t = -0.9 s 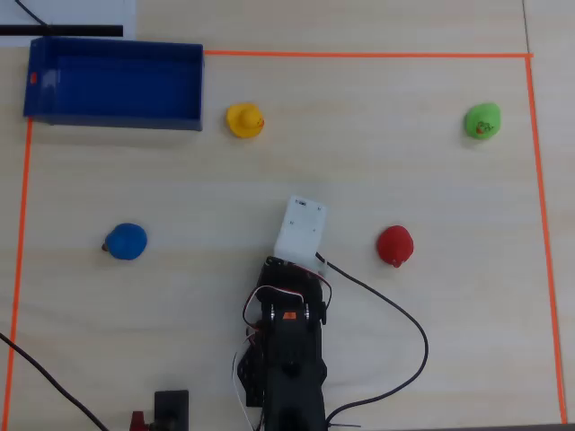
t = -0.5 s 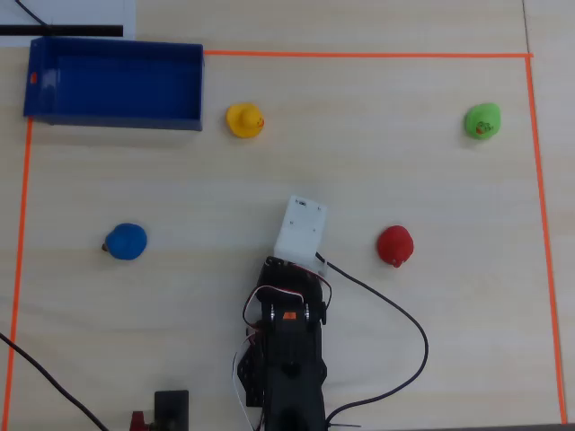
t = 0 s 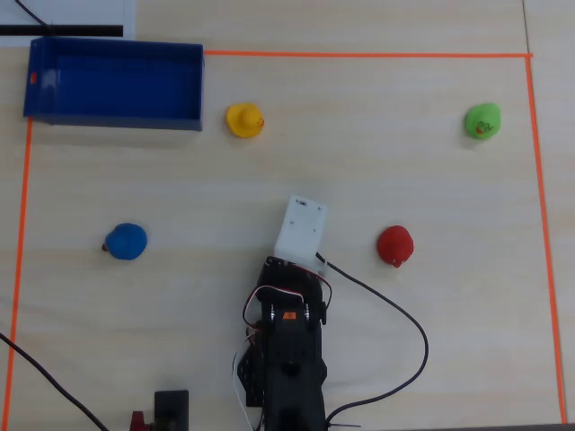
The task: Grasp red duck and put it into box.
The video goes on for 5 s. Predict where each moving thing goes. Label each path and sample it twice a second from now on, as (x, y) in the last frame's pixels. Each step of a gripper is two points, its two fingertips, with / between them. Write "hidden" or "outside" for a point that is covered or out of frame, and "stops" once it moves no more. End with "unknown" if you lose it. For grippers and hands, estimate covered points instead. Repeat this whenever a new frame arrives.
gripper: (286, 265)/(285, 265) (286, 265)/(285, 265) (286, 265)/(285, 265) (286, 265)/(285, 265) (359, 213)/(358, 212) (455, 277)/(440, 249) (466, 250)/(441, 210) (463, 241)/(435, 207) (433, 254)/(404, 224) (415, 255)/(386, 227) (409, 255)/(381, 228)

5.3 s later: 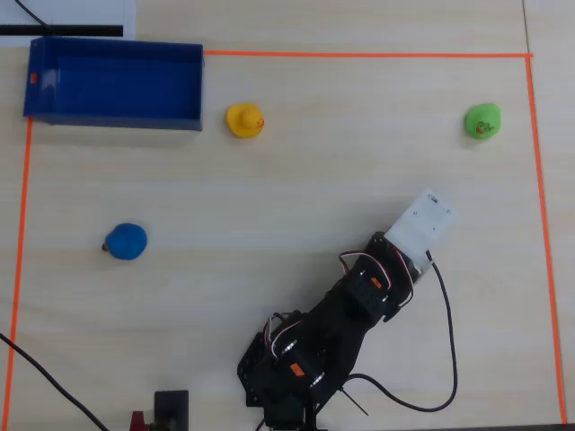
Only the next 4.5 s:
red duck: hidden hidden (223, 167) (175, 137) (126, 106) (114, 95) (127, 96) stops
gripper: (403, 257)/(392, 246) (389, 222)/(382, 214) (225, 176)/(216, 169) (139, 102)/(128, 96) (104, 95)/(93, 91) (126, 85)/(113, 80) (150, 74)/(121, 60) (199, 98)/(199, 98) (268, 201)/(268, 201) (268, 247)/(268, 247)

